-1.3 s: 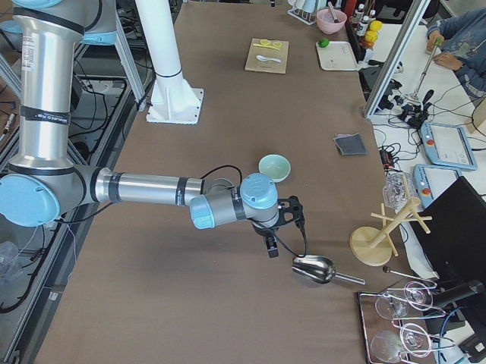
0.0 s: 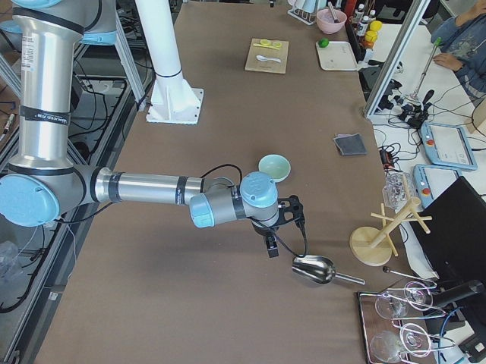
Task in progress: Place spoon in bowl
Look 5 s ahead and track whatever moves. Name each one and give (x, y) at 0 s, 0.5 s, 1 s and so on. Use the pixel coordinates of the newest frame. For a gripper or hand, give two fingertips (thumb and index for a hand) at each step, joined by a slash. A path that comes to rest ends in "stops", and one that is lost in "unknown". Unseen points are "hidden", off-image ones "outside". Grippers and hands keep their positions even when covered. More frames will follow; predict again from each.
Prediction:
light green bowl: (274, 168) (274, 168) (274, 168) (274, 168) hidden hidden hidden hidden hidden (274, 162) (271, 138)
left gripper: (274, 257)/(273, 253) (273, 253)/(272, 248) (273, 248)/(271, 244) (272, 244)/(270, 240) (276, 225)/(274, 222) (280, 209)/(279, 206) (281, 205)/(281, 202) (283, 201)/(282, 198) (280, 195)/(280, 192) (276, 184)/(275, 180) (270, 156)/(270, 152)
right gripper: outside outside outside (277, 32)/(277, 30) (274, 47)/(274, 45) (271, 61)/(271, 58) (271, 61)/(271, 59) (270, 61)/(270, 59) (271, 60)/(271, 58) (272, 61)/(272, 59) (273, 64)/(273, 63)

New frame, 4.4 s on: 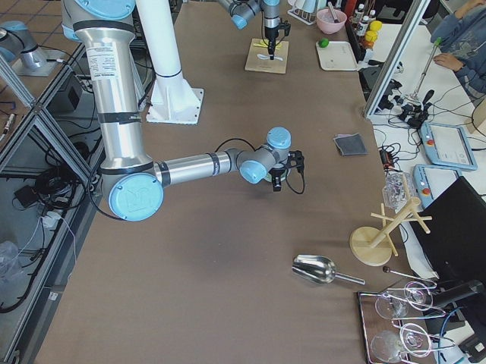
light green bowl: (274, 168) (272, 144) (269, 121) (267, 107) (265, 104) stops
white spoon: (270, 57) (270, 61) (271, 65) (271, 73) (271, 86) (270, 98) stops
left gripper: (277, 191)/(276, 187) (272, 163)/(271, 159) (266, 135)/(266, 132) (264, 124)/(264, 121) (267, 132)/(267, 129) (269, 140)/(269, 137) (274, 164)/(274, 161) (280, 190)/(279, 187) (284, 210)/(283, 207) (287, 220)/(286, 217) (290, 230)/(288, 227)
right gripper: (272, 60)/(272, 58) (272, 63)/(272, 62) (273, 67)/(273, 65) (273, 72)/(273, 71) (273, 80)/(273, 78) (273, 87)/(273, 85) (278, 67)/(278, 65) (283, 45)/(283, 43) (286, 31)/(286, 29) outside outside
hand on the left: (478, 3)/(484, 0) (478, 3)/(484, 0) (478, 3)/(484, 0) (478, 3)/(484, 0) (478, 3)/(484, 0) (478, 3)/(484, 0) (478, 3)/(484, 0) (478, 3)/(484, 0) (473, 8)/(478, 6) (460, 21)/(460, 20) (447, 34)/(442, 35)
hand on the right: (440, 54)/(433, 58) (440, 54)/(433, 58) (440, 54)/(433, 58) (440, 54)/(433, 58) (440, 54)/(433, 58) (440, 54)/(433, 58) (440, 54)/(433, 58) (440, 54)/(433, 58) (441, 53)/(435, 57) (446, 49)/(440, 54) (451, 46)/(446, 51)

